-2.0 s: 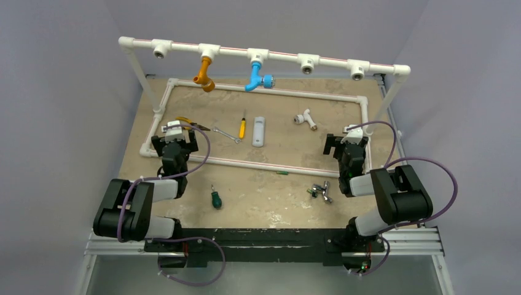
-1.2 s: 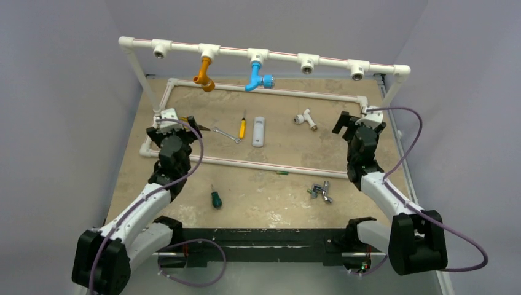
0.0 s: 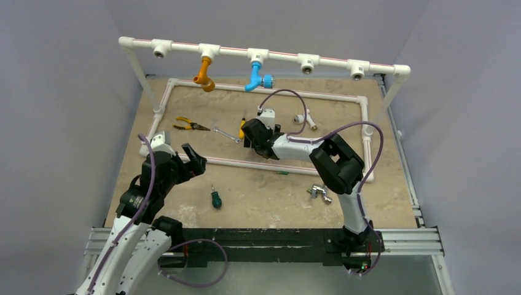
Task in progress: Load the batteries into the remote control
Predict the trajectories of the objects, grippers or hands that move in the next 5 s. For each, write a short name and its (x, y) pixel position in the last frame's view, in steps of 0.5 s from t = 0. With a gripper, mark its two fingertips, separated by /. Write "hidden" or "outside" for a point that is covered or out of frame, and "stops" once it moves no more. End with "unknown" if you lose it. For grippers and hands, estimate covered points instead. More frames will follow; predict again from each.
white remote control: hidden hidden hidden (262, 140) (253, 162) (247, 171) (243, 178) stops
white battery cover: hidden hidden hidden (265, 147) (258, 167) (253, 177) (249, 185) (247, 186) stops
robot's left gripper: (183, 168)/(205, 159) (185, 168)/(207, 159) (192, 167)/(212, 159) (210, 168)/(224, 158) (221, 170)/(232, 160) (226, 173)/(238, 164) (226, 169)/(235, 163) (231, 169)/(236, 166) (234, 169)/(239, 166) (238, 167)/(240, 165) (233, 172)/(237, 170)
robot's right gripper: (252, 139)/(270, 141) (254, 140)/(263, 140) (267, 153)/(277, 151) (264, 153)/(274, 148) (258, 174)/(266, 168) (254, 185)/(261, 179) (249, 192)/(256, 184) (244, 191)/(252, 183) (245, 190)/(252, 182) (245, 190)/(252, 182) (253, 187)/(266, 173)

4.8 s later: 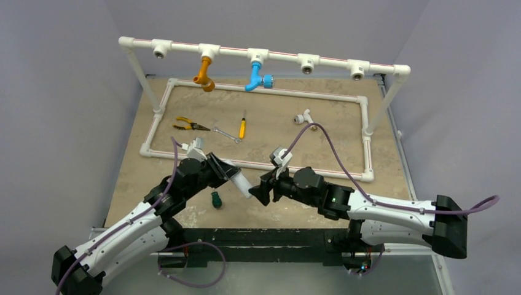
white remote control: (239, 178) (242, 178) (245, 180) (250, 185) (254, 189) (257, 189) (257, 189) (257, 189) stops
white battery cover: (246, 188) (248, 188) (251, 191) (255, 196) (257, 199) (260, 200) (260, 200) (260, 200) stops
robot's left gripper: (236, 170)/(239, 168) (238, 169)/(241, 168) (247, 171)/(249, 171) (252, 175)/(254, 176) (255, 179)/(257, 179) (260, 179)/(261, 179) (260, 179)/(261, 179) stops
robot's right gripper: (249, 190)/(260, 178) (265, 189)/(278, 173) (274, 196)/(281, 180) (268, 204)/(268, 189) (264, 201)/(263, 188) (265, 203)/(263, 190) (265, 207)/(262, 195) (264, 207)/(262, 197) (264, 204)/(263, 195) stops

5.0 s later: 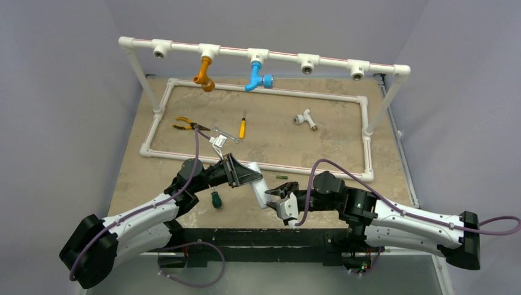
robot's right gripper: (266, 202)/(265, 192) (268, 205)/(266, 189) (264, 198)/(268, 178) (269, 183)/(281, 174) (259, 195)/(273, 186) (255, 200)/(266, 192) (258, 198)/(264, 194) (261, 195)/(266, 192) (262, 200)/(269, 184) (266, 208)/(265, 195) (264, 208)/(263, 198)

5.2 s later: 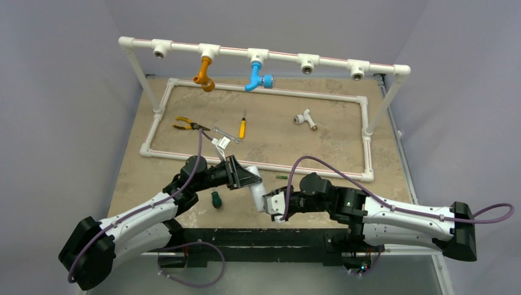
robot's right gripper: (264, 206)/(263, 196) (266, 202)/(265, 193) (268, 202)/(268, 193) (268, 205)/(268, 190) (269, 206)/(269, 191) (267, 212)/(268, 187) (256, 201)/(269, 178) (260, 198)/(281, 186) (261, 201)/(275, 192) (264, 201)/(270, 197) (266, 199)/(270, 196)

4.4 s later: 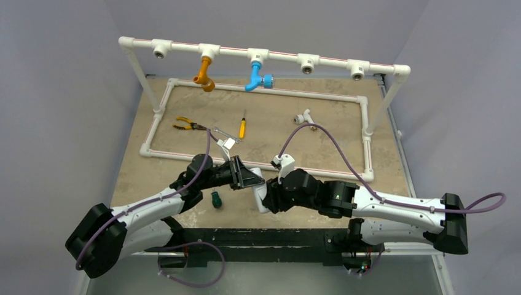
robot's right gripper: (263, 202)/(271, 197) (265, 200)/(270, 197) (270, 195)/(273, 193) (264, 196)/(280, 186) (254, 204)/(268, 194) (256, 202)/(265, 195) (258, 201)/(264, 197) (255, 202)/(266, 194) (256, 204)/(266, 197) (260, 202)/(264, 198) (258, 201)/(267, 195)

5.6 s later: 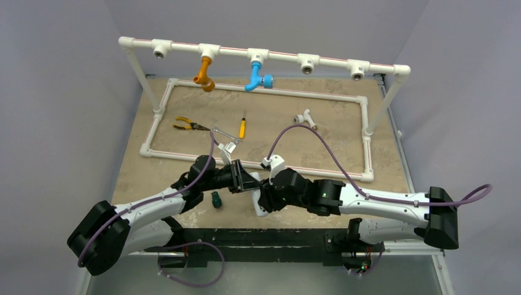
robot's left gripper: (260, 185)/(262, 184) (261, 185)/(263, 184) (261, 185)/(263, 184) (262, 184)/(263, 183) (262, 184)/(263, 184) (261, 185)/(263, 184) (262, 184)/(263, 183) (262, 184)/(264, 184) (263, 181)/(265, 180) (268, 176)/(272, 176) (255, 178)/(259, 178)
robot's right gripper: (259, 202)/(266, 197) (260, 201)/(268, 195) (262, 200)/(266, 197) (262, 199)/(266, 196) (257, 203)/(269, 195) (260, 200)/(266, 196) (262, 198)/(266, 195) (264, 196)/(267, 194) (265, 193)/(276, 189) (276, 191)/(288, 188) (283, 192)/(293, 190)

